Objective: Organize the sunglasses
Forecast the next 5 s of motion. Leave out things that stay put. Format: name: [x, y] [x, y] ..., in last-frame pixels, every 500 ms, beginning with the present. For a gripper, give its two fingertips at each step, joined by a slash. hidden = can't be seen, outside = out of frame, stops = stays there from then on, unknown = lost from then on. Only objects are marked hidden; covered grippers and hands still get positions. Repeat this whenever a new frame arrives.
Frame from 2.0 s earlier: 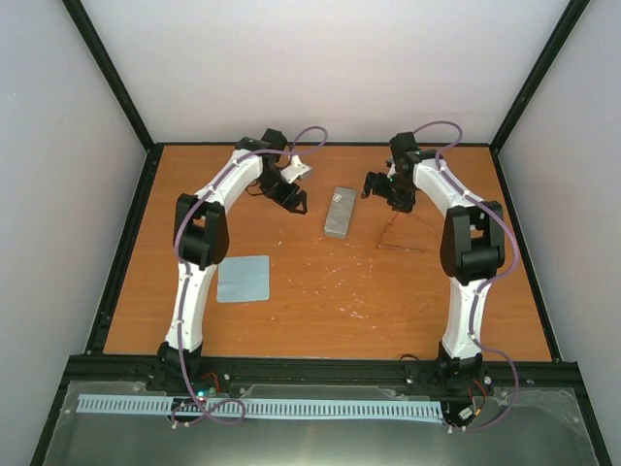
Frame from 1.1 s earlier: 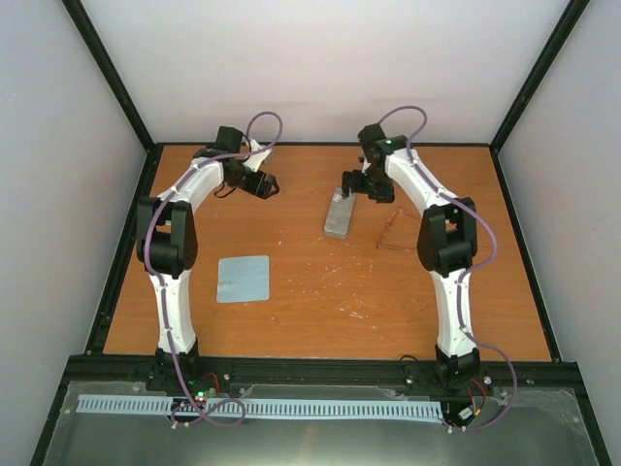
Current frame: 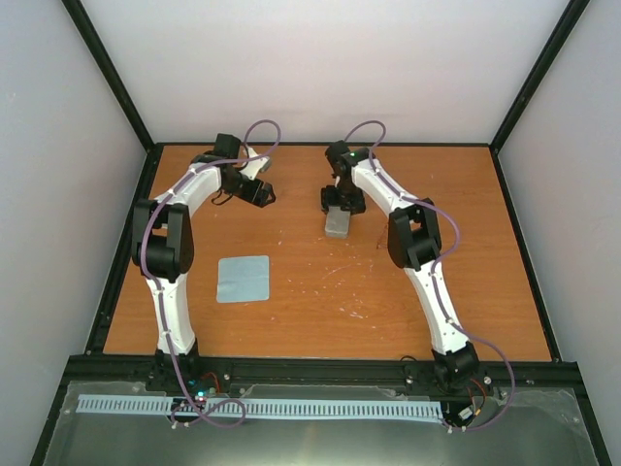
gray glasses case with green lining: [340, 213] [336, 213] [337, 223] [329, 213] [322, 201] [321, 210] [321, 212] [321, 212] [321, 212] [333, 203] [333, 179]
robot's left gripper: [254, 192]/[274, 200] [271, 196]/[291, 207] [263, 185]/[281, 200] [264, 182]/[281, 195] [277, 202]/[298, 218] [270, 203]/[292, 219] [280, 198]/[302, 213] [301, 208]/[324, 223] [306, 213]/[329, 230] [314, 219]/[329, 229] [324, 182]/[323, 183]
robot's right gripper: [326, 213]/[350, 214] [324, 212]/[344, 214] [328, 235]/[347, 231] [317, 211]/[338, 213] [312, 196]/[328, 210] [310, 204]/[328, 219] [315, 203]/[342, 220] [382, 172]/[409, 194] [383, 187]/[412, 208] [386, 190]/[409, 202] [375, 186]/[385, 197]

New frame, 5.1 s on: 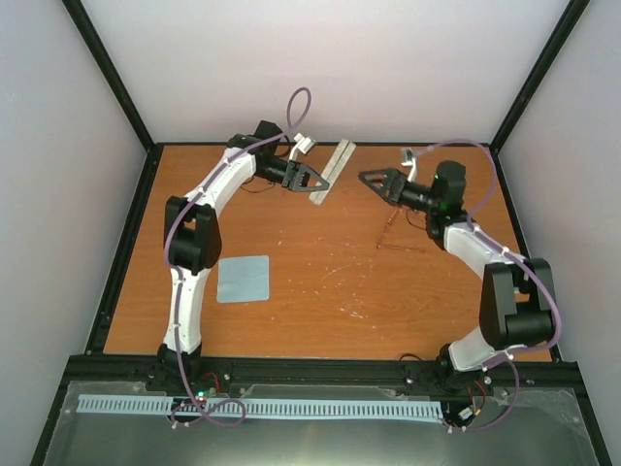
gray glasses case with green lining: [332, 172] [333, 170] [340, 172] [339, 173] [340, 181] [343, 189] [343, 193] [341, 199] [340, 192] [340, 184] [339, 184]
robot's left gripper: [328, 187]/[326, 187] [331, 187]/[328, 184] [339, 191]/[336, 188] [341, 188]/[335, 184] [332, 184]/[334, 188] [334, 190]/[340, 199] [325, 191]/[332, 199] [317, 193]/[325, 201] [317, 198]/[321, 202] [331, 200]/[332, 201] [329, 197]/[330, 198]
robot's right gripper: [360, 176]/[368, 183] [345, 167]/[352, 170] [343, 165]/[350, 168] [344, 164]/[348, 167] [343, 173]/[348, 175] [344, 179]/[351, 182] [347, 185]/[355, 188] [347, 191]/[356, 193] [347, 177]/[355, 180] stops

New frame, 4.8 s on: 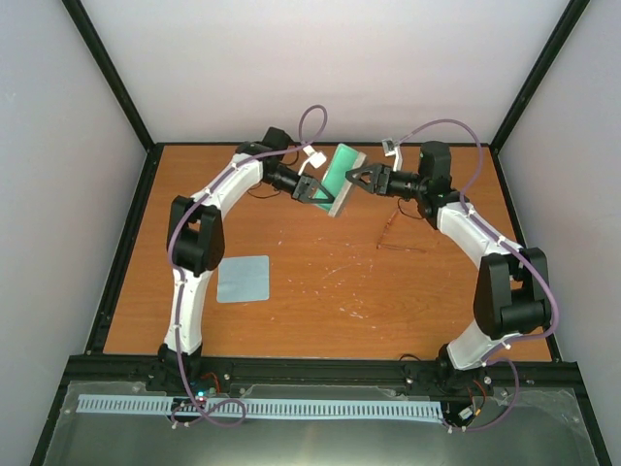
gray glasses case with green lining: [340, 181] [338, 191] [319, 213] [323, 221] [327, 218] stops
robot's left gripper: [330, 199]/[331, 200] [322, 197]/[323, 200] [299, 201]/[300, 206] [307, 204]/[307, 209] [311, 192]/[311, 206] [311, 179]/[316, 205] [247, 180]/[266, 197] [212, 218]/[233, 226] [195, 226]/[217, 232] [196, 228]/[218, 234] [198, 237]/[220, 243]
robot's right gripper: [347, 175]/[355, 177] [380, 190]/[396, 195] [408, 199]/[430, 208] [408, 205]/[430, 214] [407, 208]/[429, 216] [402, 208]/[425, 214] [317, 240]/[338, 233] [262, 270]/[280, 258] [259, 260]/[273, 252] [262, 261]/[269, 257] [263, 263]/[263, 262]

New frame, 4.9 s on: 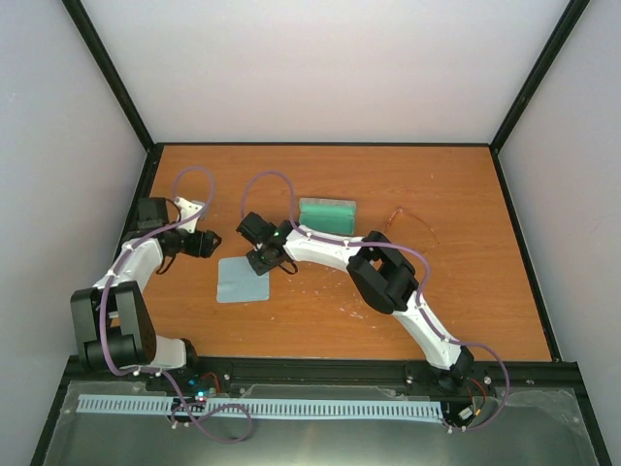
light blue cleaning cloth: [243, 279] [243, 279] [243, 279] [243, 279] [243, 280] [243, 279] [246, 271] [249, 262] [251, 257] [251, 260] [251, 264]
robot's left gripper: [197, 234]/[219, 240] [206, 253]/[220, 258] [209, 257]/[222, 262] [218, 258]/[225, 261] [223, 264]/[224, 264] [223, 262]/[223, 262] [227, 252]/[227, 252] [231, 237]/[231, 237] [232, 238]/[233, 238] [233, 245]/[233, 246] [233, 251]/[235, 251]
robot's right gripper: [263, 263]/[263, 262] [264, 262]/[265, 261] [264, 262]/[265, 261] [264, 262]/[264, 262] [263, 263]/[263, 262] [265, 264]/[265, 263] [272, 257]/[272, 257] [277, 243]/[277, 243] [275, 247]/[276, 247] [273, 256]/[273, 256] [273, 265]/[274, 264]

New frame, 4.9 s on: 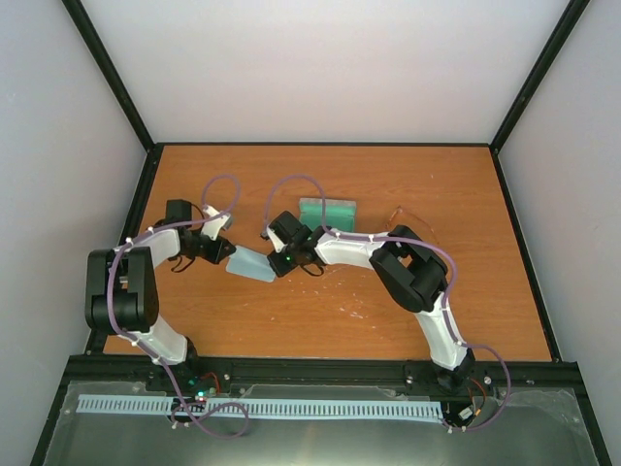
robot's left gripper: [233, 249]/[234, 250] [233, 256]/[236, 258] [233, 258]/[236, 260] [231, 262]/[237, 265] [229, 267]/[236, 272] [214, 250]/[233, 261] [210, 241]/[229, 251] [211, 241]/[229, 250] [215, 248]/[231, 256] [219, 245]/[231, 252] [227, 247]/[236, 253]
robot's right gripper: [273, 264]/[274, 263] [269, 267]/[272, 265] [270, 274]/[274, 270] [268, 279]/[274, 275] [268, 283]/[274, 278] [267, 263]/[279, 256] [271, 265]/[284, 259] [271, 269]/[278, 266] stops

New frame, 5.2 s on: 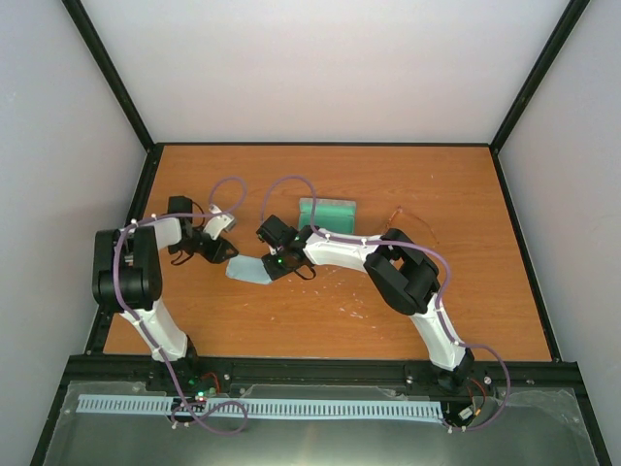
light blue cleaning cloth: [250, 269] [250, 269] [250, 269] [262, 265] [276, 260] [296, 247] [316, 240] [322, 232] [324, 228] stops
robot's left gripper: [230, 248]/[237, 254] [231, 253]/[236, 257] [235, 258]/[235, 258] [242, 254]/[242, 254] [267, 249]/[267, 249] [283, 237]/[283, 237] [301, 228]/[301, 228] [305, 222]/[305, 222] [307, 219]/[308, 219] [309, 214]/[309, 214] [309, 214]/[309, 214]
robot's right gripper: [274, 268]/[275, 268] [274, 268]/[275, 268] [274, 268]/[275, 268] [282, 266]/[283, 266] [299, 256]/[300, 256] [315, 243]/[316, 243] [336, 234]/[336, 233] [344, 227]/[344, 227] [347, 224]/[347, 224] stops

